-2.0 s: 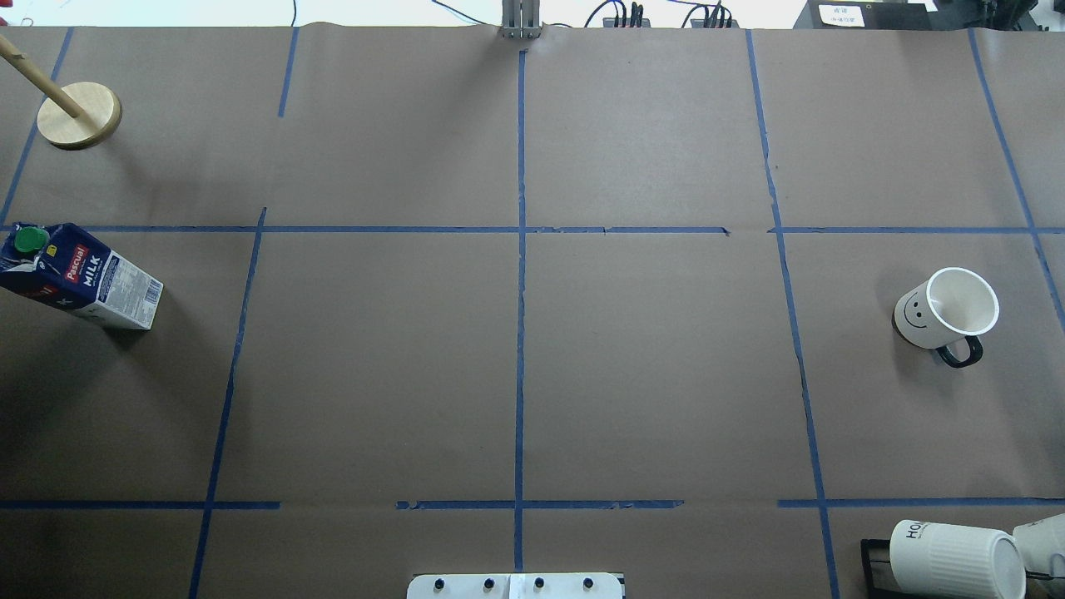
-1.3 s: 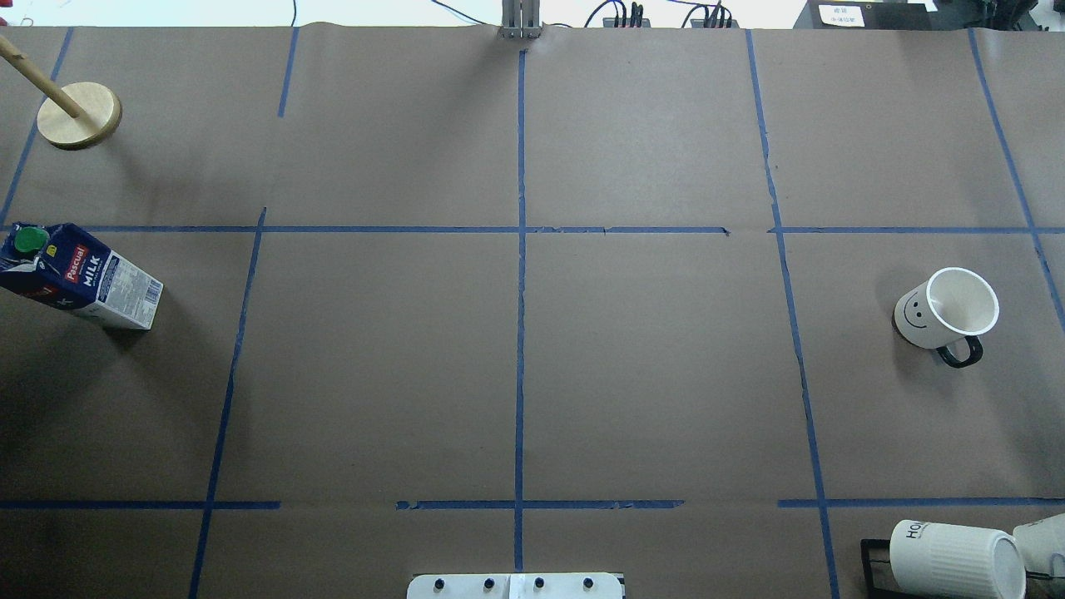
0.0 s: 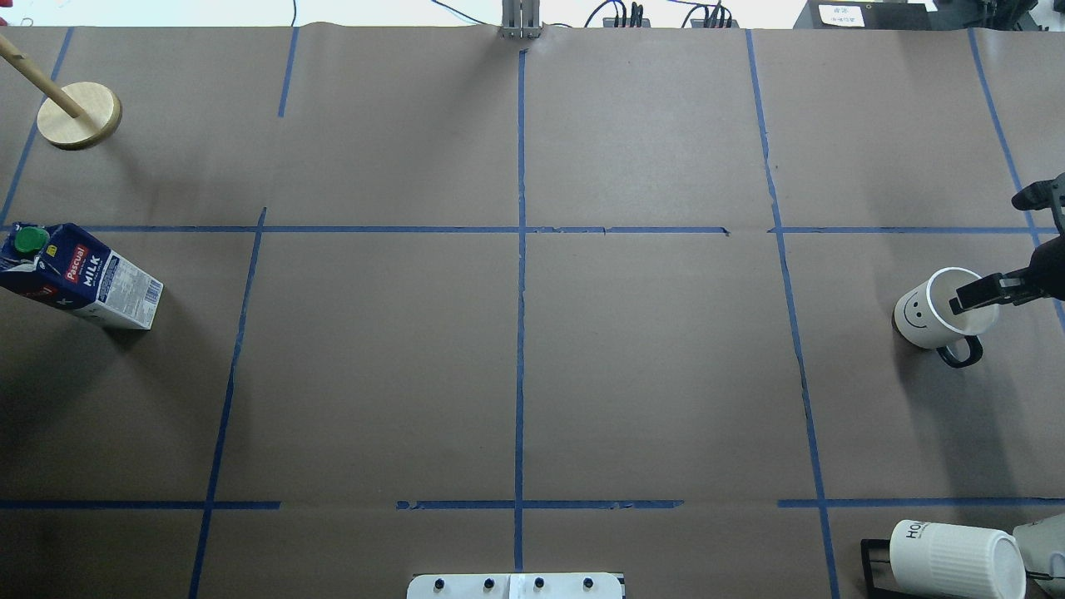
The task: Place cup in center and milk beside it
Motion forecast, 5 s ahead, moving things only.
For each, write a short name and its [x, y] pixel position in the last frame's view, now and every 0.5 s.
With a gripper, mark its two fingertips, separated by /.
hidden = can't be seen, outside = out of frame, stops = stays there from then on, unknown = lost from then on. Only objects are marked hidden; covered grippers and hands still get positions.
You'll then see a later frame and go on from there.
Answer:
white mug with black handle: [945, 311] [945, 311] [930, 305] [877, 260] [721, 226] [597, 215] [554, 229] [549, 243] stops
robot's right gripper: [951, 306]/[1007, 297] [937, 309]/[983, 301] [944, 302]/[950, 301] [895, 264]/[897, 264] [747, 222]/[750, 222] [618, 223]/[620, 224] [581, 239]/[584, 239] [577, 249]/[579, 250] [560, 235]/[594, 241] [582, 173]/[646, 185] [752, 129]/[821, 131]

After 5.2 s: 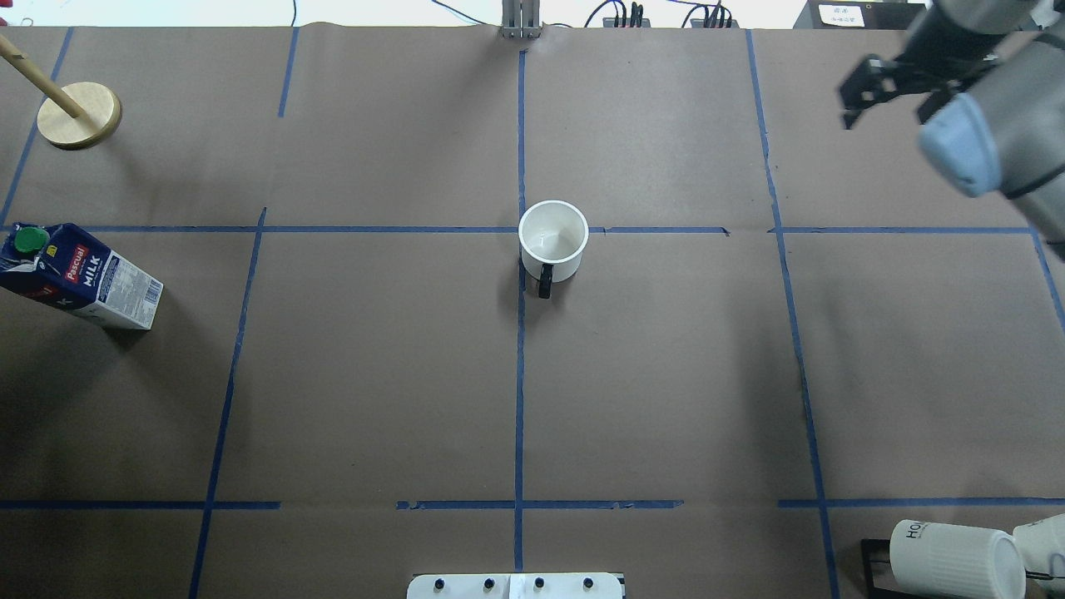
blue and white milk carton: [82, 276] [82, 276] [82, 276] [82, 276] [82, 276] [82, 276] [82, 276] [97, 260] [168, 215] [350, 228] [458, 231]
robot's left gripper: outside outside outside outside outside/[53, 214] [15, 238]/[80, 243] [24, 250]/[84, 255] [54, 242]/[83, 245] [129, 180]/[160, 182] [321, 197]/[353, 196] [440, 202]/[470, 200]
robot's right gripper: [845, 126]/[913, 121] [1063, 185]/outside outside outside stops

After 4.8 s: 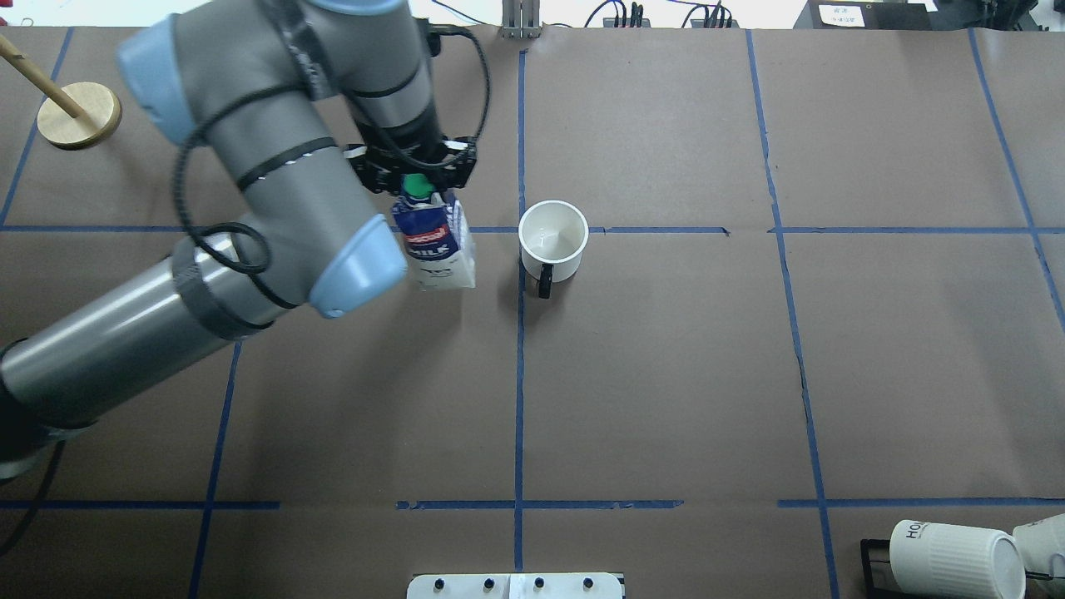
blue and white milk carton: [434, 231] [471, 229] [481, 225] [481, 219] stops
robot's left gripper: [410, 201]/[441, 199] [453, 203]/[482, 201] [460, 200]/[495, 198] [443, 185]/[512, 182] [344, 151]/[420, 154] [93, 135]/[162, 154] outside outside outside outside outside

